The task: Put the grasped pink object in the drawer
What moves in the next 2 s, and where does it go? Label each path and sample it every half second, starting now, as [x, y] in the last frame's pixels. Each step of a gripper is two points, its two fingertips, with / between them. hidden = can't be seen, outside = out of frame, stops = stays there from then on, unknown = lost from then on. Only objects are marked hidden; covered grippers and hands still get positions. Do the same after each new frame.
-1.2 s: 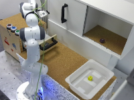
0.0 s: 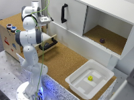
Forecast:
pink block: hidden [39, 38] [39, 41] stops
gripper: [40, 30]/[38, 31] [41, 36]/[38, 37] [40, 38]/[38, 39] [40, 37]/[38, 38] [41, 33]/[35, 36]

